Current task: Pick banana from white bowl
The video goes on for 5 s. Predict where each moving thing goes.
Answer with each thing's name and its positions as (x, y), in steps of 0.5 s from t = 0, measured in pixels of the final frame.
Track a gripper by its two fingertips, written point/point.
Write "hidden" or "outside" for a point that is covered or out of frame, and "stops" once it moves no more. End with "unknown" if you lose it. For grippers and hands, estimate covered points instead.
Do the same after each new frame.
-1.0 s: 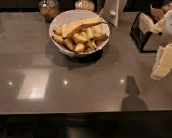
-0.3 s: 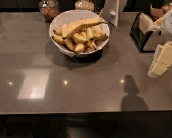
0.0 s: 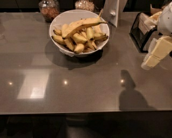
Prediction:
robot gripper with cream fingers: (145, 67)/(145, 23) (131, 55)/(132, 15) (118, 44)/(120, 9) (108, 38)/(109, 6) (100, 36)/(100, 7) (93, 36)/(93, 9) (87, 36)/(86, 11) (83, 35)/(83, 16) (81, 32)/(82, 19) (82, 30)/(83, 20) (85, 29)/(85, 18)

